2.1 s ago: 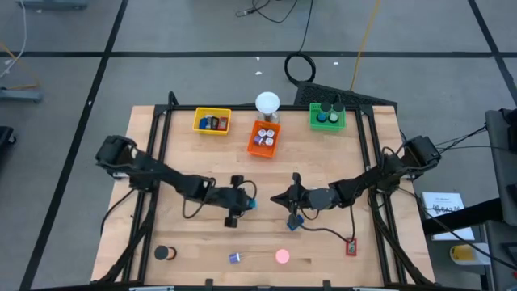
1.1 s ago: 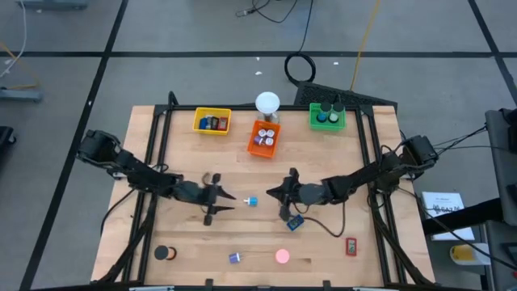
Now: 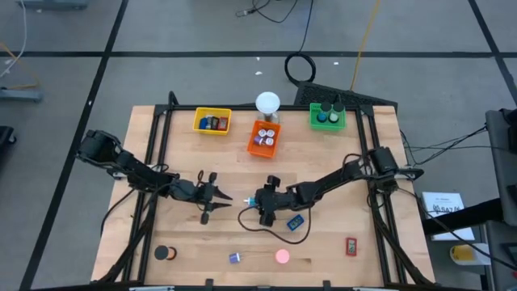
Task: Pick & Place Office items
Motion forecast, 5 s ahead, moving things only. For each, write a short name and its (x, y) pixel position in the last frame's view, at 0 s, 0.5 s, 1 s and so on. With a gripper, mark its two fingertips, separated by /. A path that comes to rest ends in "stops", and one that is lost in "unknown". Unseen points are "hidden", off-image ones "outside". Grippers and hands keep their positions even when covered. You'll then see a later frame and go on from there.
light blue and white small cylinder: (251, 201) (251, 197) (250, 192) (247, 186) (248, 185) (249, 186) (246, 179) (246, 176) (249, 180) stops
robot's left gripper: (233, 200)/(232, 205) (233, 200)/(232, 205) (234, 190)/(234, 194) (235, 180)/(235, 186) (243, 177)/(246, 187) (252, 186)/(253, 193) (246, 180)/(247, 185) (247, 175)/(247, 182) (249, 176)/(249, 186) (240, 170)/(240, 181) (234, 174)/(234, 179)
robot's right gripper: (253, 205)/(255, 195) (250, 203)/(251, 197) (248, 194)/(250, 188) (246, 188)/(248, 181) (245, 188)/(248, 181) (246, 188)/(249, 181) (247, 194)/(252, 183) (254, 192)/(256, 190) stops

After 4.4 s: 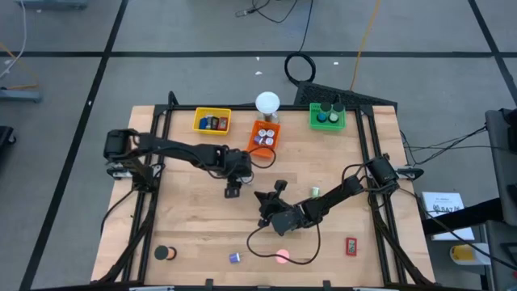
robot's left gripper: (243, 173)/(243, 184) (235, 173)/(235, 179) (226, 172)/(226, 177) stops
robot's right gripper: (255, 192)/(255, 192) (255, 192)/(255, 192) (256, 172)/(256, 172) (255, 175)/(258, 171) (247, 179)/(252, 172) (247, 183)/(252, 175) (246, 181)/(249, 175) (253, 145)/(257, 141) stops

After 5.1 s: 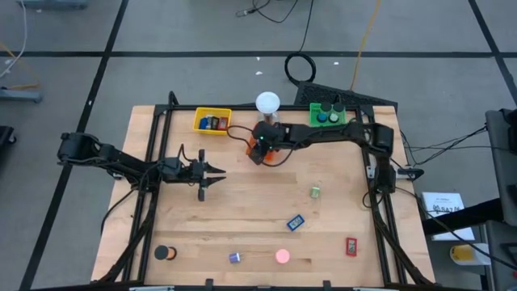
small blue box: (296, 222) (296, 222) (296, 222) (296, 222) (296, 222) (296, 222) (296, 222) (293, 223) (285, 220) (261, 203) (239, 187)
robot's left gripper: (226, 172)/(226, 177) (226, 173)/(226, 177) (226, 172)/(226, 177) (227, 179)/(226, 184) (226, 185)/(225, 187) (225, 187)/(225, 187) (225, 187)/(225, 187) (225, 187)/(225, 187) (225, 187)/(225, 187) (225, 177)/(225, 177) (225, 177)/(225, 177)
robot's right gripper: (253, 147)/(259, 141) (254, 158)/(255, 157) (281, 169)/(281, 169) (292, 180)/(292, 180) (293, 205)/(294, 200) (297, 226)/(297, 212) (298, 226)/(298, 214) (295, 228)/(295, 217) (293, 227)/(292, 219) (263, 202)/(265, 195) (238, 186)/(239, 179)

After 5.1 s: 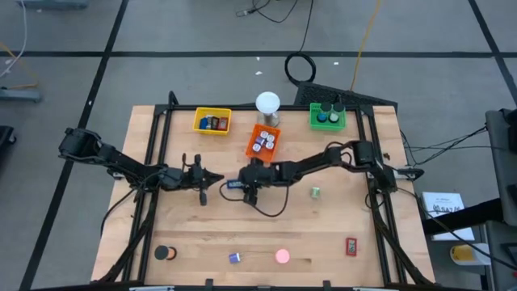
small blue box: (235, 184) (234, 187) (234, 187) (234, 187) (233, 183) hidden (210, 124) hidden hidden (213, 122) (213, 122)
robot's left gripper: (224, 177)/(224, 177) (224, 178)/(225, 179) (229, 178)/(230, 182) (235, 177)/(236, 190) (240, 183)/(240, 193) (223, 138)/(227, 143) (213, 115)/(219, 117) (212, 116)/(220, 119) (216, 124)/(221, 129) (227, 159)/(227, 159) (227, 174)/(227, 176)
robot's right gripper: (238, 187)/(240, 179) (242, 186)/(244, 174) (264, 175)/(264, 174) (271, 172)/(271, 172) (271, 172)/(271, 172) (271, 172)/(271, 172) (271, 172)/(271, 172) (271, 172)/(271, 172) (270, 180)/(270, 180) (273, 180)/(273, 180) (283, 201)/(283, 201)

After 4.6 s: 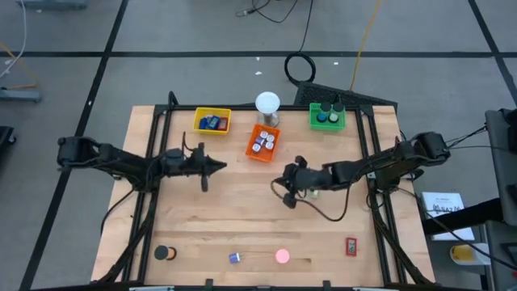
pink-capped bottle: (282, 256) (282, 256) (282, 256) (282, 256) (282, 256) (281, 255) (282, 247) (283, 228) (311, 162) (328, 147) (333, 142)
robot's left gripper: (227, 164)/(227, 164) (227, 175)/(227, 177) stops
robot's right gripper: (275, 181)/(275, 181) (285, 208)/(285, 208) (293, 247)/(297, 238) (284, 261)/(286, 239) (283, 264)/(283, 243) (282, 264)/(282, 243) (281, 261)/(280, 245) (281, 232)/(282, 222) (306, 164)/(312, 158) (326, 144)/(333, 141) (324, 144)/(333, 139)

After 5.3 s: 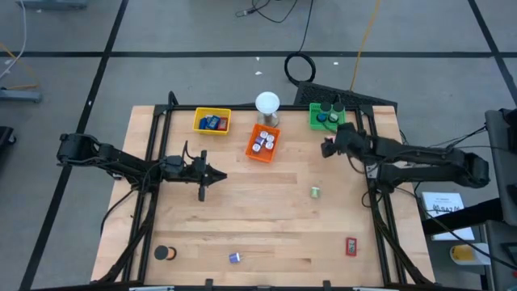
robot's left gripper: (227, 176)/(227, 177) (227, 176)/(227, 177) (227, 176)/(227, 177) (227, 176)/(227, 177) (227, 176)/(227, 177) (227, 176)/(227, 177) (227, 176)/(227, 177) (227, 176)/(227, 177) (227, 175)/(227, 177) (226, 186)/(226, 188) (226, 192)/(226, 194)
robot's right gripper: (325, 137)/(337, 133) (322, 141)/(335, 136) (325, 142)/(333, 139) (327, 120)/(336, 119) (329, 112)/(338, 110) (329, 115)/(338, 113) (327, 116)/(338, 114) (330, 110)/(342, 108) (333, 107)/(337, 105) (303, 144)/(303, 144) (316, 182)/(316, 182)

